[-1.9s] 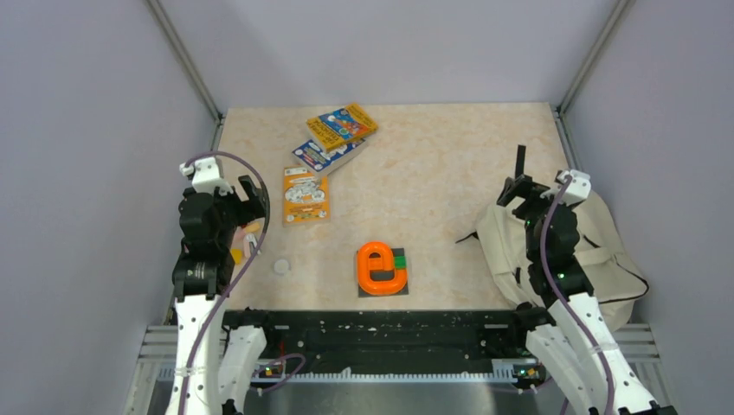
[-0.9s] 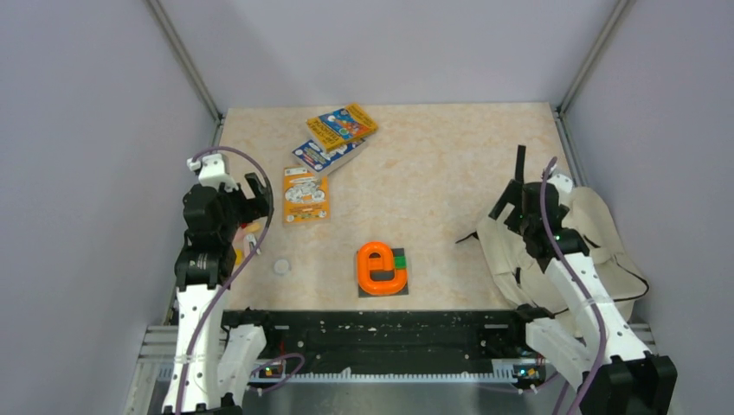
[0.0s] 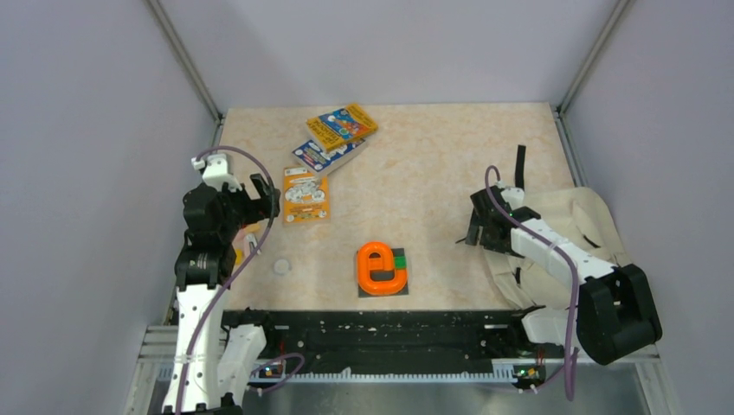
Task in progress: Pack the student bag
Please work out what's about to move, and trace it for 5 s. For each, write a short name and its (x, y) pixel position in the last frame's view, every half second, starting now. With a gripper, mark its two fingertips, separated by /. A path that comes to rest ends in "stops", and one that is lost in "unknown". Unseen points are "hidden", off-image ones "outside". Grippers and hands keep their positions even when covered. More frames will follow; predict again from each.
cream backpack: (559, 255) (559, 255) (555, 250) (496, 220) (482, 213) (478, 218) (476, 222) (468, 219) (458, 214) (450, 211) (450, 211)
robot's left gripper: (244, 196)/(277, 190) (245, 196)/(277, 190) (244, 196)/(277, 190) (242, 196)/(275, 190) (243, 197)/(275, 191) (243, 197)/(276, 191) (243, 197)/(276, 191) (244, 198)/(276, 191) (248, 198)/(280, 193) (322, 198)/(347, 196) (364, 212)/(383, 204)
robot's right gripper: (478, 242)/(513, 250) (479, 241)/(513, 249) (489, 234)/(490, 234) (433, 172)/(434, 172) (437, 183)/(471, 186) (428, 250)/(460, 247) (429, 272)/(449, 266) (420, 246)/(421, 246) (381, 212)/(403, 212) (415, 172)/(436, 174) (408, 169)/(421, 170)

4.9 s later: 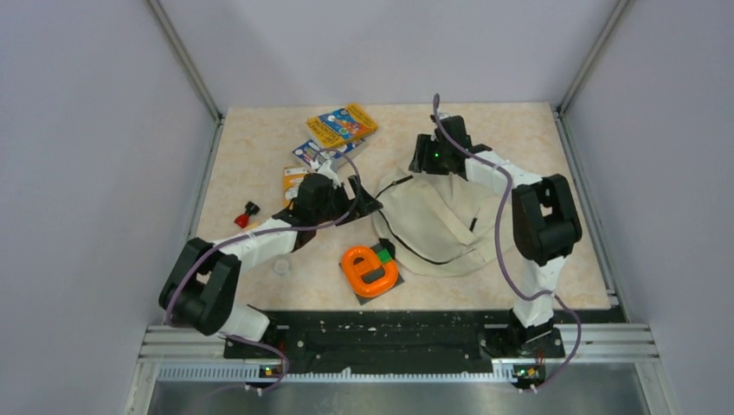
robot's left gripper: (362, 213)/(381, 205) (374, 217)/(388, 209) (379, 216)/(388, 210) (385, 214)/(385, 214) (385, 215)/(385, 215) (385, 216)/(385, 216) (385, 217)/(385, 217) (381, 219)/(385, 218) (352, 219)/(369, 216) (376, 201)/(394, 197) (382, 210)/(398, 206)
robot's right gripper: (409, 169)/(424, 170) (405, 179)/(418, 178) (403, 179)/(412, 178) (404, 179)/(406, 179) (403, 182)/(404, 182) (385, 186)/(386, 186) (376, 196)/(376, 195) (375, 203)/(375, 203) (382, 210)/(383, 210) (390, 225)/(391, 225) (391, 226)/(392, 226)

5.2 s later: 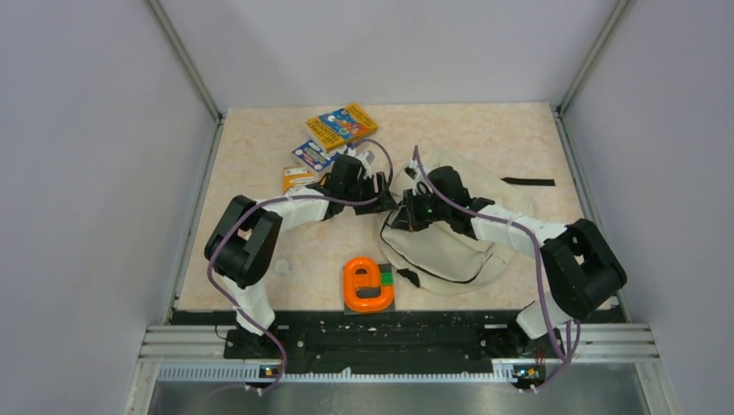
robot's left gripper: (381, 211)/(398, 208) (372, 218)/(392, 216) (379, 217)/(390, 216) (388, 217)/(388, 217) (391, 197)/(391, 197) (394, 191)/(394, 191) (393, 193)/(393, 193) (394, 194)/(394, 194) (393, 194)/(393, 194) (391, 194)/(391, 194) (389, 183)/(389, 183)
robot's right gripper: (391, 226)/(392, 226) (391, 226)/(391, 226) (390, 227)/(391, 227) (382, 242)/(383, 242) (379, 258)/(380, 257) (399, 235)/(413, 231) (390, 218)/(408, 214) (390, 210)/(403, 206) (393, 211)/(396, 211) (392, 213)/(392, 213) (377, 226)/(378, 226)

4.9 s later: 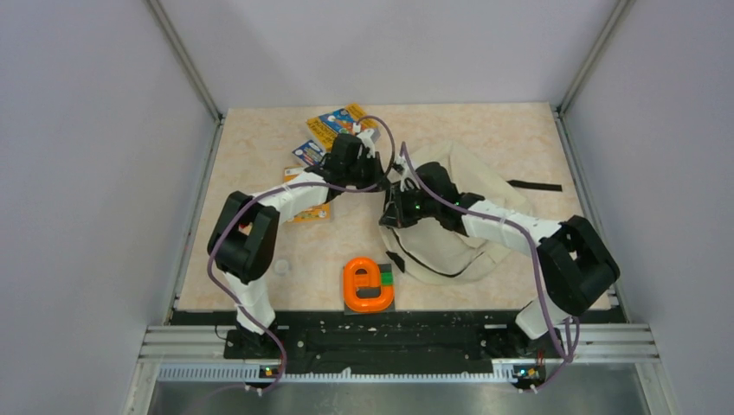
cream backpack: (455, 213) (446, 210) (445, 210) (444, 210) (444, 210) (443, 209) (439, 203) (436, 198) stops
robot's left gripper: (390, 185)/(390, 185) (386, 174)/(386, 174) (366, 165)/(390, 165) (350, 211)/(374, 205) (375, 223)/(394, 213) (382, 224)/(391, 220) (383, 201)/(383, 201) (384, 183)/(384, 183) (367, 198)/(387, 197) (370, 232)/(390, 228) (387, 229)/(387, 229)
robot's right gripper: (379, 222)/(380, 222) (384, 243)/(385, 243) (391, 244)/(392, 244) (384, 243)/(384, 243) (382, 241)/(382, 241) (382, 241)/(383, 241) (390, 239)/(390, 239) (403, 254)/(403, 254) (399, 255)/(400, 255) (386, 254)/(387, 254) (390, 252)/(390, 252)

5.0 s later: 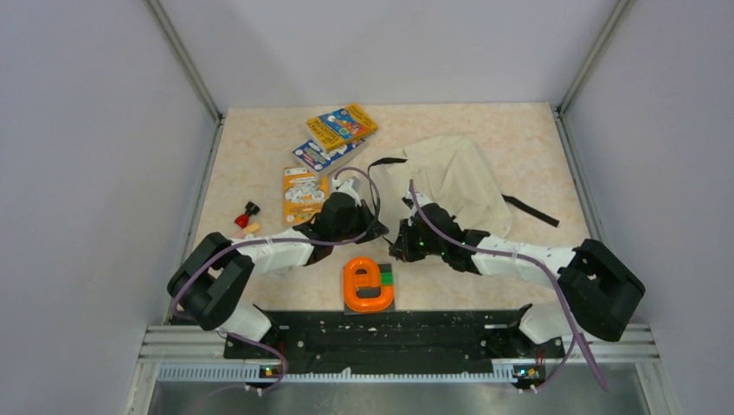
cream backpack: (436, 198) (420, 196) (407, 196) (405, 198) (405, 198) (405, 198) (405, 198) (406, 198) (407, 199) (414, 201) (421, 204)
robot's left gripper: (387, 229)/(387, 229) (374, 220)/(374, 220) (359, 216)/(359, 216) (349, 220)/(363, 220) (305, 200)/(331, 197) (270, 205)/(302, 203) (264, 207)/(297, 204) (264, 207)/(296, 204) (264, 207)/(296, 204) (313, 203)/(337, 199) (371, 199)/(390, 196)
robot's right gripper: (391, 251)/(391, 251) (413, 238)/(413, 238) (423, 241)/(424, 241) (428, 242)/(436, 243) (397, 227)/(420, 220) (341, 225)/(363, 210) (350, 219)/(367, 206) (354, 209)/(367, 201) (371, 206)/(372, 205) (441, 199)/(442, 199) (449, 208)/(450, 208)

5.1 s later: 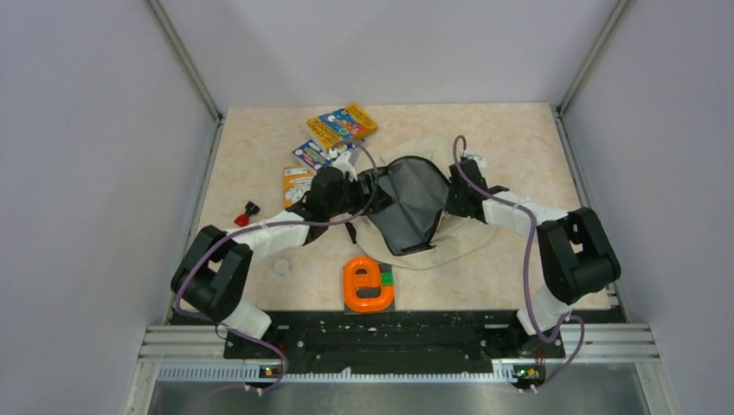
robot's left gripper: (375, 202)/(394, 199) (367, 231)/(385, 228) (368, 231)/(385, 228) (365, 231)/(383, 228) (361, 226)/(382, 224) (317, 154)/(340, 147) (300, 141)/(314, 126) (302, 127)/(314, 113) (304, 136)/(315, 121) (310, 133)/(316, 123) (315, 120)/(316, 117)
robot's right gripper: (451, 208)/(452, 208) (451, 199)/(472, 202) (429, 192)/(449, 191) (427, 218)/(439, 219) (440, 222)/(455, 225) (439, 202)/(466, 205) stops

